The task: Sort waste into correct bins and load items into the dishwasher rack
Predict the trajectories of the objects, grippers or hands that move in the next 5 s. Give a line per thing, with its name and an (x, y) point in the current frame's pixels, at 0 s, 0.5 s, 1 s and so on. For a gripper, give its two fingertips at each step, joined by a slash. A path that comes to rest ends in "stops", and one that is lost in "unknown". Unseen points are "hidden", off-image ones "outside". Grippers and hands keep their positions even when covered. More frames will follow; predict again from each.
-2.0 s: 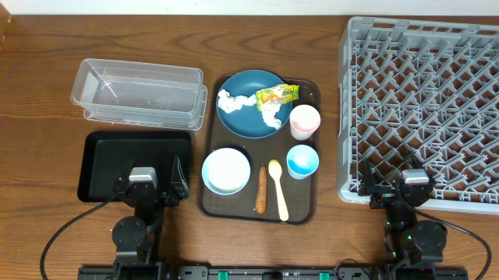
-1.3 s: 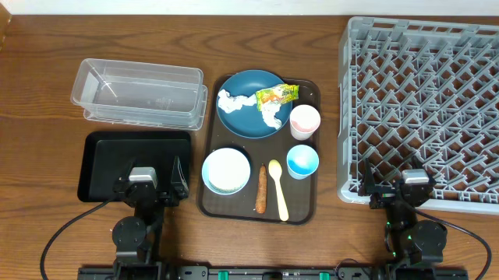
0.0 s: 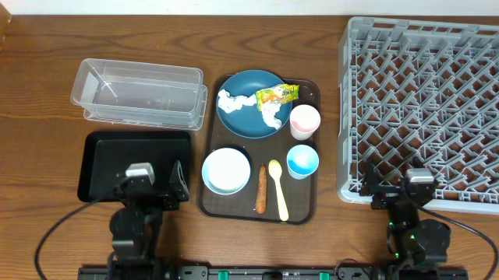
robot's left gripper: (138, 165)/(177, 162) (138, 144)/(179, 141) (145, 152)/(184, 146) (171, 103)/(210, 104) (229, 84)/(258, 103) (235, 91)/(259, 108) (240, 98)/(255, 108) (245, 101)/(250, 104) (247, 99)/(248, 99) (237, 74)/(254, 85) (240, 90)/(256, 100)
robot's right gripper: (369, 159)/(412, 158) (378, 149)/(424, 151) (373, 149)/(418, 151) (372, 150)/(416, 152) (372, 152)/(416, 154) (371, 154)/(416, 156) stops

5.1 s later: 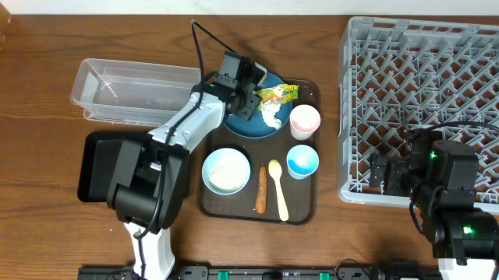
crumpled white napkin: hidden hidden hidden hidden (154, 100) (160, 102) (164, 103) stops
crumpled white napkin: (271, 114) (271, 114) (271, 114) (271, 114) (271, 114) (271, 114) (271, 114) (271, 114) (273, 114) (256, 106) (212, 84)
yellow snack wrapper: (278, 95) (278, 95) (278, 95) (278, 95) (278, 95) (278, 95) (278, 95) (278, 94) (279, 94) (275, 95) (263, 100)
robot's left gripper: (240, 91)/(256, 101) (242, 93)/(255, 101) (248, 98)/(249, 98) (224, 73)/(225, 73) (148, 63)/(150, 63) (152, 65)/(175, 67) (232, 81)/(253, 90) (261, 103)/(280, 113) (267, 111)/(273, 114) (269, 114)/(269, 115) (221, 81)/(221, 82)

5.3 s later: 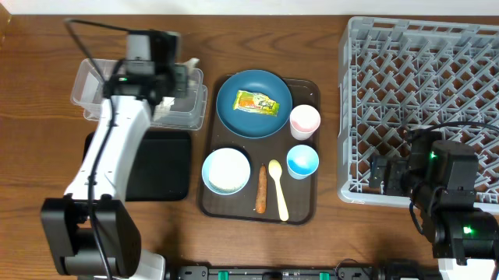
crumpled white napkin: (186, 71) hidden (144, 96) (144, 96) (144, 96) (144, 96) hidden hidden hidden hidden (144, 96)
yellow snack wrapper: (256, 103) (256, 103) (256, 103) (256, 103) (251, 102) (251, 101) (217, 88) (179, 73) (169, 85) (175, 103) hidden
dark blue plate: (254, 104) (254, 104) (254, 104) (254, 104) (248, 104) (244, 103) stops
robot's left gripper: (172, 72)/(173, 72) (146, 74)/(164, 74) (212, 81)/(232, 86) (227, 86)/(247, 92) (229, 94)/(247, 99) (238, 100)/(239, 100) (227, 81)/(228, 81) (153, 70)/(155, 70) (134, 76)/(154, 75) (172, 78)/(194, 77) (247, 92)/(271, 100)

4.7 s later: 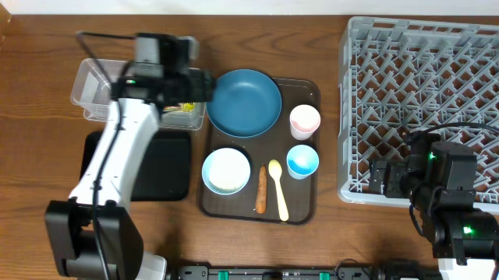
pink cup: (304, 122) (303, 123) (301, 125) (298, 124) (289, 108) (281, 92) (299, 104) (308, 111) stops
robot's left gripper: (196, 80)/(218, 81) (261, 88)/(285, 98) (285, 111)/(304, 120) (291, 121)/(292, 122) (273, 93)/(274, 93) (265, 85)/(265, 85) (294, 107)/(294, 107) (301, 111)/(301, 111) stops
robot's right gripper: (371, 160)/(414, 162) (371, 160)/(414, 162) (370, 161)/(414, 163) (370, 161)/(414, 163) (375, 157)/(419, 163) (316, 141)/(336, 120) (313, 133)/(323, 102) (315, 131)/(321, 102) (314, 131)/(317, 103) (306, 131)/(310, 104) (307, 126)/(311, 104)

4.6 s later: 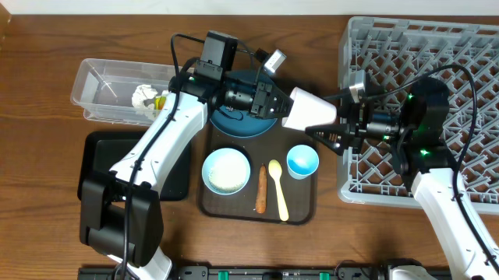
pink cup: (309, 111) (312, 112) (316, 113) (320, 114) (420, 112) hidden (497, 149) (497, 153) (497, 158) stops
robot's left gripper: (300, 111)/(301, 111) (300, 110)/(301, 110) (289, 112)/(296, 112) (221, 111)/(236, 110) (193, 121)/(211, 120) stops
robot's right gripper: (306, 129)/(311, 103) (307, 125)/(311, 105) (306, 123)/(313, 108) (315, 123)/(329, 116) (397, 115)/(424, 118) (491, 127)/outside outside outside outside outside outside

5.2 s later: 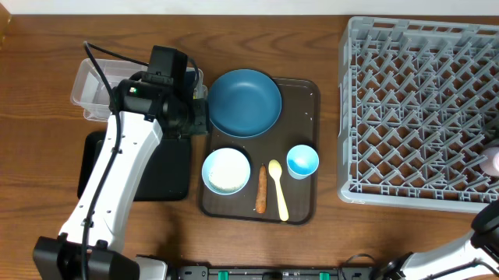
robot's left gripper: (191, 121)/(209, 120) (190, 122)/(209, 121) (190, 122)/(209, 121) (190, 122)/(209, 121) (190, 122)/(209, 121) (190, 122)/(209, 121) (189, 122)/(210, 121) (189, 123)/(211, 121) (223, 127)/(247, 130) (273, 152)/(294, 161) (291, 162)/(297, 165)
robot's right gripper: (497, 134)/outside (495, 117)/(495, 117) outside outside outside outside outside (393, 94)/(413, 98) (361, 105)/(386, 105) stops

